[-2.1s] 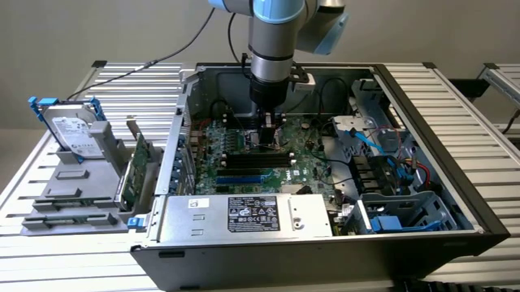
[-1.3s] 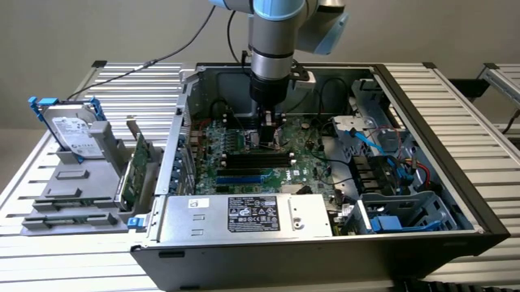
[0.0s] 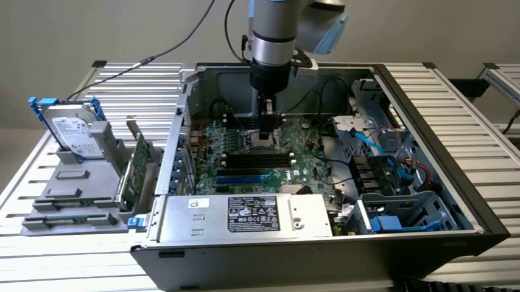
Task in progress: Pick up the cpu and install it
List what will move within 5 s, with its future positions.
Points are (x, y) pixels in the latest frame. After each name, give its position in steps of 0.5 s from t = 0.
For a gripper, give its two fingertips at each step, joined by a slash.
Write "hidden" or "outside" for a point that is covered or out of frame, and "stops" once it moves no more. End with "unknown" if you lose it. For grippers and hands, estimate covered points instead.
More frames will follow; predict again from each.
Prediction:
gripper: (264, 138)/(262, 122) (264, 133)/(262, 117) (265, 128)/(263, 112) (265, 122)/(263, 107) (266, 115)/(265, 107) (274, 112)/(274, 109) (285, 110)/(285, 110) (295, 109)/(295, 109) (305, 110)/(305, 110) (307, 113)/(307, 113) (308, 116)/(308, 116)

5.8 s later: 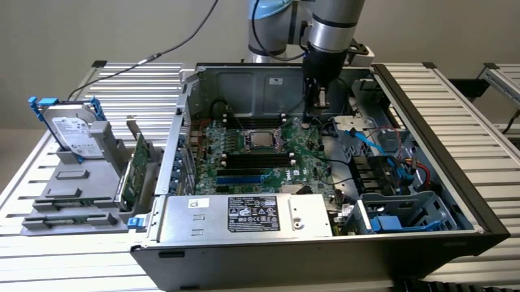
metal CPU socket load plate: (279, 132) (276, 131) (272, 132) (265, 136) stops
gripper: (307, 121)/(307, 121) (304, 122)/(304, 122) (294, 123)/(294, 123) (285, 123)/(284, 123) (271, 124)/(271, 124) (265, 126)/(265, 126) (260, 128)/(260, 128) (256, 130)/(256, 130) (253, 132)/(253, 132) (250, 134)/(250, 134) (247, 136)/(247, 135)

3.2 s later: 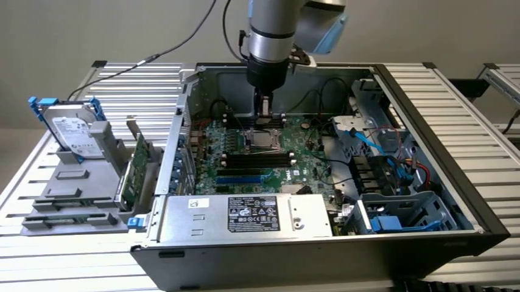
gripper: (258, 129)/(258, 129) (255, 131)/(255, 130) (252, 133)/(252, 132) (249, 135)/(249, 134) (246, 136)/(246, 136) (246, 136)/(246, 136) (246, 138)/(246, 137) (246, 138)/(246, 138) (245, 139)/(245, 139) (245, 137)/(245, 137) (244, 135)/(244, 135)

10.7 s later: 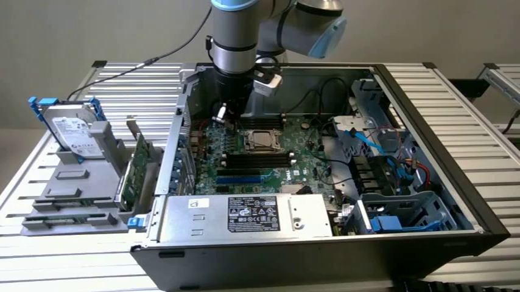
gripper: (232, 133)/(232, 133) (232, 133)/(232, 133) (231, 133)/(232, 133) (227, 131)/(227, 131) (226, 130)/(227, 130) (226, 129)/(227, 129) (227, 127)/(227, 127) (227, 124)/(227, 124) (227, 122)/(227, 122) stops

